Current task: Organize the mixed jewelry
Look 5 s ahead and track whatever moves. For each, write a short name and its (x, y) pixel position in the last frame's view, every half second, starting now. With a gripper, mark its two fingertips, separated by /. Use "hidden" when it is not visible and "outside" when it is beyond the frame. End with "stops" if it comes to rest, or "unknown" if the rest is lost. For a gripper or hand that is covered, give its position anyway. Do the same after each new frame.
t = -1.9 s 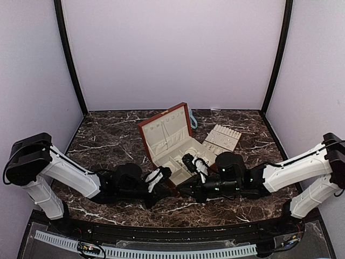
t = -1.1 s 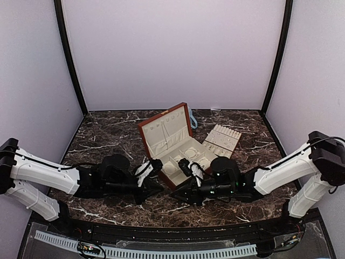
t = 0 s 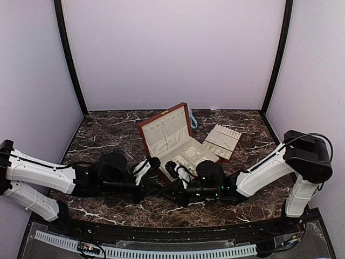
thin chain necklace with charms: hidden hidden hidden (176, 169) (175, 149) (180, 133) (189, 126) (201, 135) (200, 132) (197, 133) (196, 133)
robot's left gripper: (162, 188)/(162, 188) (162, 186)/(162, 187) (157, 177)/(162, 185) (143, 154)/(156, 157) (134, 139)/(147, 140) (127, 128)/(139, 130) (144, 157)/(157, 154) (157, 172)/(170, 163) (158, 181)/(168, 174) (161, 179)/(169, 174) (162, 177)/(167, 175)
robot's right gripper: (160, 194)/(161, 191) (159, 192)/(160, 190) (164, 183)/(164, 183) (176, 151)/(177, 151) (175, 119)/(176, 119) (175, 107)/(175, 107) (191, 104)/(191, 104) (204, 106)/(205, 106) (202, 106)/(202, 106) (200, 107)/(200, 107) (199, 108)/(199, 108)

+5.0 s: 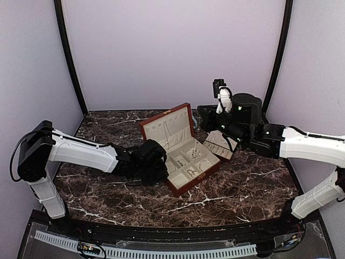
brown jewelry box with cream lining: (178, 150) (179, 155) (176, 160) stops
robot's left gripper: (162, 177)/(167, 175) (152, 174)/(156, 173) (143, 175)/(150, 176) (140, 148)/(153, 157) (157, 141)/(163, 157) (161, 142)/(165, 157) (163, 144)/(167, 155) (162, 146)/(166, 157) (163, 142)/(168, 155) (164, 144)/(168, 155) (164, 148)/(167, 157)

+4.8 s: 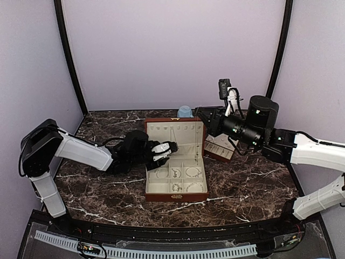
brown jewelry box with cream lining: (176, 160) (176, 160) (177, 162) (177, 166) (177, 168) (177, 169) (177, 169) (178, 172) stops
thin chain necklace with charms: (197, 136) (196, 136) (190, 135) (180, 132) (170, 130) (167, 131) (165, 133) (166, 140) (164, 141) (165, 137) (165, 133)
robot's left gripper: (164, 147)/(167, 158) (164, 150)/(165, 153) (165, 155)/(165, 155) (166, 161)/(166, 161) (166, 162)/(166, 162) (167, 162)/(167, 163) (167, 163)/(167, 163) (167, 166)/(167, 166) stops
robot's right gripper: (196, 110)/(196, 110) (195, 111)/(195, 111) (188, 108)/(189, 108) (178, 107)/(178, 107) (168, 105)/(169, 105) (162, 106)/(162, 106) (160, 108)/(160, 108) (162, 118)/(162, 118) (161, 119)/(161, 119) (162, 112)/(163, 111) (165, 108)/(165, 108)

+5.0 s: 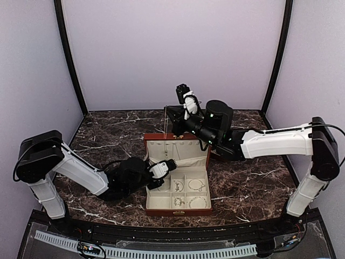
thin chain necklace with charms: (165, 133) (165, 134) (165, 135) (168, 134) (170, 134) (174, 134) (179, 134) (177, 136) stops
robot's left gripper: (167, 167)/(167, 168) (167, 167)/(167, 168) (167, 167)/(167, 168) (167, 167)/(167, 168) (166, 165)/(168, 169) (159, 155)/(166, 165) (159, 153)/(163, 164) (161, 155)/(164, 165) (161, 153)/(164, 163) (162, 157)/(165, 166) (164, 155)/(167, 164)
robot's right gripper: (165, 109)/(165, 109) (166, 109)/(166, 109) (163, 112)/(163, 112) (163, 109)/(163, 109) (165, 114)/(165, 114) (170, 108)/(170, 108) (176, 107)/(176, 106) (174, 113)/(174, 113) stops

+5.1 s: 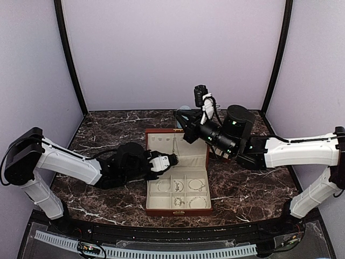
thin chain necklace with charms: (177, 137) (176, 137) (176, 137) (175, 135) (172, 131) (179, 126) (185, 126) (191, 136) (197, 138) (191, 135) (194, 140)
robot's left gripper: (164, 154)/(167, 164) (164, 155)/(167, 166) (164, 157)/(167, 165) (165, 160)/(165, 160) (164, 164)/(165, 164) (164, 162)/(165, 166) (164, 149)/(170, 161) (169, 153)/(175, 167) (168, 155)/(174, 170) (168, 158)/(173, 169) (167, 165)/(168, 168)
robot's right gripper: (174, 113)/(174, 113) (173, 114)/(173, 114) (173, 114)/(173, 114) (173, 113)/(173, 113) (167, 107)/(167, 107) (166, 105)/(167, 105) (188, 99)/(188, 99) (192, 112)/(192, 112) (193, 112)/(194, 112) (193, 112)/(193, 112) (189, 113)/(190, 112)

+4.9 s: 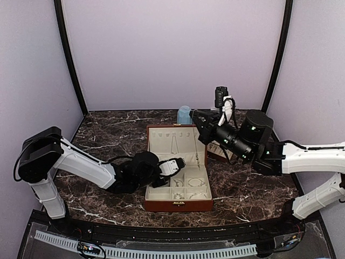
brown jewelry box with cream lining: (178, 168) (176, 172) (176, 172) (176, 172) (176, 172) (176, 172) (176, 172) (175, 174) stops
thin chain necklace with charms: (195, 140) (189, 138) (187, 137) (182, 135) (174, 131) (183, 135) (187, 136) (186, 137) (187, 136) (198, 134) (200, 137)
robot's left gripper: (169, 164)/(170, 168) (164, 166)/(166, 171) (166, 153)/(173, 165) (144, 125)/(158, 135) (128, 141)/(143, 141) (138, 153)/(153, 152) (146, 144)/(152, 144) (151, 143)/(153, 144) (139, 136)/(152, 145) (172, 152)/(177, 166) (186, 158)/(189, 171)
robot's right gripper: (190, 113)/(190, 113) (188, 113)/(189, 113) (188, 113)/(189, 113) (178, 109)/(178, 108) (176, 105)/(176, 105) (183, 111)/(184, 111) (186, 111)/(187, 111) (185, 111)/(185, 111) (186, 111)/(187, 111) (197, 108)/(198, 107) (200, 111)/(201, 111)

